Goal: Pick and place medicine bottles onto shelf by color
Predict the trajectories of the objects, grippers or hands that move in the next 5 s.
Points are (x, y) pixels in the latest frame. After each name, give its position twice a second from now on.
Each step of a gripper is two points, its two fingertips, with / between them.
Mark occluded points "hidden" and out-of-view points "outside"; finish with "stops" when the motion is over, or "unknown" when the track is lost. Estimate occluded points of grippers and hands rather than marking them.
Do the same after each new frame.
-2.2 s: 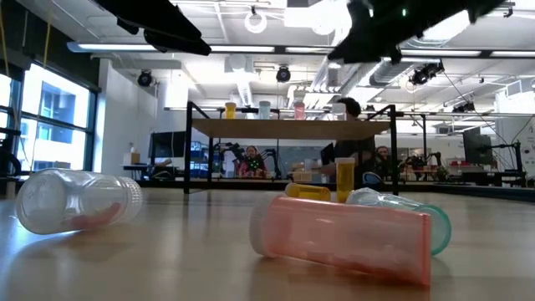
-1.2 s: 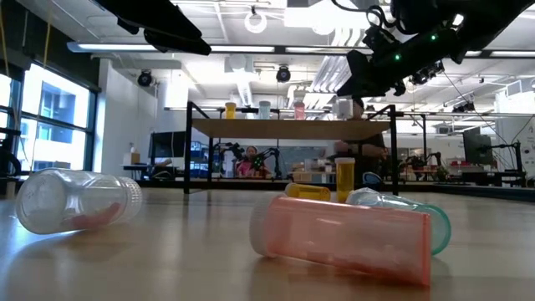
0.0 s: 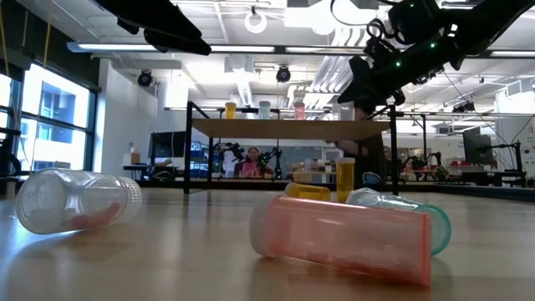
amber pill bottle: (344, 181) (344, 181) (344, 181) (344, 181) (344, 181) (344, 181) (344, 181) (344, 181) (344, 181) (344, 179) (328, 131)
robot's left gripper: (210, 51)/(200, 40) (201, 66)/(190, 57) (180, 86)/(168, 77) (177, 103)/(165, 96) (178, 111)/(166, 105) (182, 105)/(170, 99) stops
robot's right gripper: (337, 101)/(347, 106) (340, 72)/(349, 79) (344, 43)/(346, 56) (349, 75)/(346, 85) (363, 121)/(359, 126) (364, 175)/(367, 172) (351, 202)/(359, 197) (341, 197)/(351, 194) (336, 192)/(344, 190) (338, 194)/(342, 193) (327, 151)/(331, 152)

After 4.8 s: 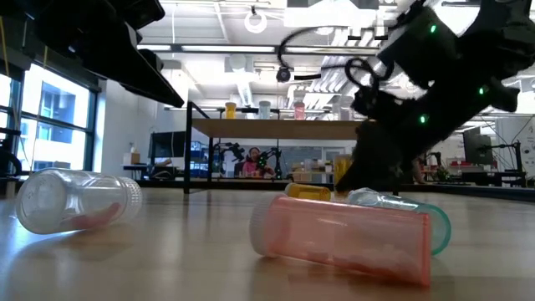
amber pill bottle: (343, 176) (306, 63) (275, 51) (249, 80) (223, 91) (206, 94) (203, 91) (204, 91) (205, 92) (206, 94) (227, 65)
robot's left gripper: (183, 104)/(171, 98) (185, 101)/(173, 94) (191, 92)/(176, 87) (200, 82)/(187, 75) (211, 84)/(199, 69) (215, 85)/(207, 71) (213, 83)/(206, 70) (212, 81)/(208, 73) (212, 81)/(208, 73) (214, 83)/(210, 76) (229, 56)/(229, 52)
robot's right gripper: (335, 186)/(339, 186) (298, 66)/(302, 70) (271, 55)/(275, 58) (227, 119)/(232, 123) (207, 116)/(211, 120) (198, 104)/(203, 108) (197, 102)/(202, 107) (198, 103)/(202, 107) (200, 104)/(205, 108) (212, 81)/(224, 92) (247, 14)/(255, 30)

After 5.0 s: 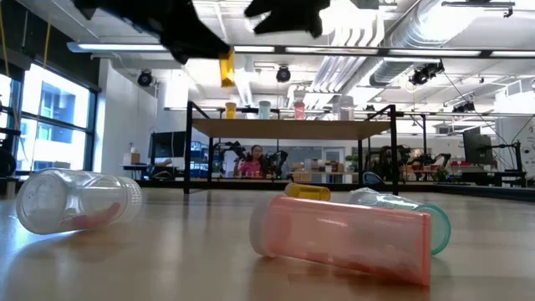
amber pill bottle: (227, 65) (227, 81) (227, 97) (227, 110) stops
robot's left gripper: (229, 56)/(229, 52) (227, 69)/(230, 66) (228, 101)/(232, 99) (225, 104)/(229, 102) (225, 104)/(229, 101) (222, 102)/(231, 98) (213, 75)/(220, 67) (207, 82)/(210, 74) (209, 77)/(212, 69) stops
robot's right gripper: (247, 14)/(255, 30) outside/(278, 9) (274, 1)/(282, 15) (275, 3)/(282, 17) (275, 3)/(282, 17) (275, 3)/(283, 17) (303, 30)/(309, 44) (383, 75)/(387, 87) (491, 63)/(495, 81) outside outside

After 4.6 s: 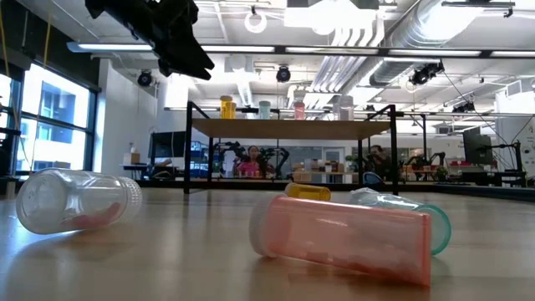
robot's right gripper: outside outside outside outside outside outside outside outside outside outside (517, 170)/(510, 165)

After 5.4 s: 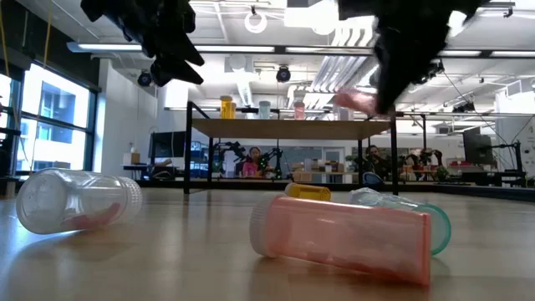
pink pill bottle: (363, 103) (328, 61) (294, 19) (286, 24) (285, 31) (284, 30) (276, 25) (276, 29) (274, 27) (278, 34) (283, 40)
robot's left gripper: (201, 81)/(201, 65) (198, 77)/(197, 57) (215, 85)/(215, 62) (258, 56)/(256, 23) (279, 50)/(276, 15) (279, 47)/(281, 11) (281, 43)/(282, 15) (281, 36)/(281, 20) (281, 34)/(281, 17) (282, 38)/(281, 22) (285, 47)/(282, 33)
robot's right gripper: (377, 112)/(375, 112) (294, 18)/(295, 20) (294, 13)/(293, 11) (304, 51)/(301, 46) (299, 48)/(295, 43) (299, 46)/(295, 40) (289, 41)/(286, 35) (290, 43)/(286, 36) (287, 39)/(283, 30) (288, 29)/(285, 16) outside

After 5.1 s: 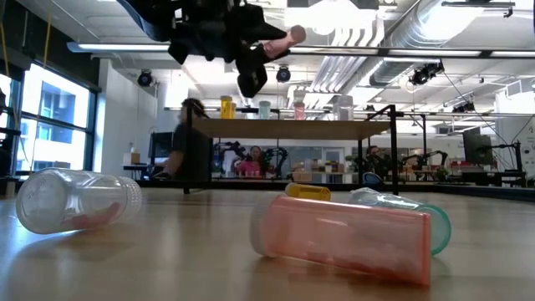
pink pill bottle: (283, 42) (272, 38) (260, 35) (255, 20) (260, 16) (265, 10) (267, 12) (267, 13) (275, 18) (288, 30) (297, 51)
robot's left gripper: (287, 50)/(285, 37) (288, 38)/(283, 27) (267, 44)/(261, 35) (264, 29)/(255, 21) (269, 24)/(261, 15) (273, 20)/(267, 12) (274, 21)/(268, 13) (274, 23)/(268, 14) (277, 47)/(268, 29) (273, 62)/(267, 49) (273, 65)/(267, 53)
robot's right gripper: outside outside outside outside outside/(263, 7) outside/(261, 5) outside/(264, 8) outside/(264, 8) (274, 8)/(274, 15) (284, 20)/(287, 23) (295, 60)/(300, 63)

